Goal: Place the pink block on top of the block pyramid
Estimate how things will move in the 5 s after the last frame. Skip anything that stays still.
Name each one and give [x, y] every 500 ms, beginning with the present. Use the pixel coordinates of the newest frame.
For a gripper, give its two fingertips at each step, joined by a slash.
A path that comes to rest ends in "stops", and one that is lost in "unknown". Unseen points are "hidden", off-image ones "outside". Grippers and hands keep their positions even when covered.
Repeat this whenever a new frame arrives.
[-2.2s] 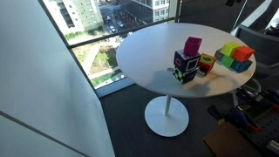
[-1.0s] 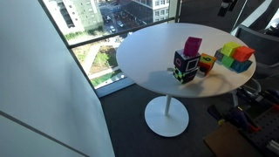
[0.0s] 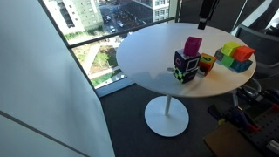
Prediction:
pink block: [192, 46] [192, 46] [192, 46] [192, 47] [192, 47] [192, 47] [192, 46] [193, 45] [195, 43] [203, 37] [217, 30]
gripper: [208, 21]/[201, 29] [202, 23]/[196, 33] [202, 25]/[195, 35] [201, 28]/[193, 38] [199, 30]/[191, 40] [198, 33]/[190, 44] [199, 37]/[191, 48] [196, 43]/[190, 50] [196, 41]/[191, 47] [206, 34]/[201, 39] [221, 27]/[215, 32]

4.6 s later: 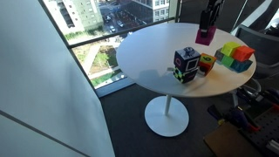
pink block: [205, 35] [220, 29] [229, 27] [237, 25] [239, 25] [240, 26] [241, 26] [241, 26] [245, 25] [249, 25] [247, 28]
gripper: [209, 32]/[204, 38] [224, 27]/[217, 31] [236, 23]/[228, 27] [243, 22]/[235, 26] [247, 22]/[238, 25] [246, 23]/[237, 26] [246, 23]/[237, 26] [246, 23]/[237, 26] [251, 22]/[241, 25] [254, 24]/[245, 26] [251, 26]/[244, 29]

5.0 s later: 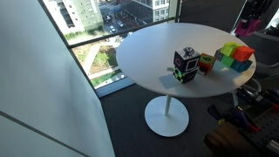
pink block: [247, 28] [246, 29] [245, 30] [245, 32] [245, 35] [246, 37] [246, 39] [244, 41] stops
gripper: [251, 26]/[244, 29] [250, 27]/[242, 30] [250, 27]/[242, 30] [249, 31]/[241, 33] [249, 33]/[242, 35] [250, 36]/[243, 38] [251, 38]/[243, 40] [249, 39]/[241, 41] [248, 40]/[240, 43] [250, 39]/[239, 42] [253, 37]/[240, 40]

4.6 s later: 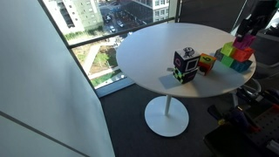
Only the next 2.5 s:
gripper: [251, 38]/[239, 42] [254, 36]/[240, 40] [258, 27]/[244, 31] [259, 18]/[245, 22] [265, 11]/[250, 16] [274, 3]/[259, 7]

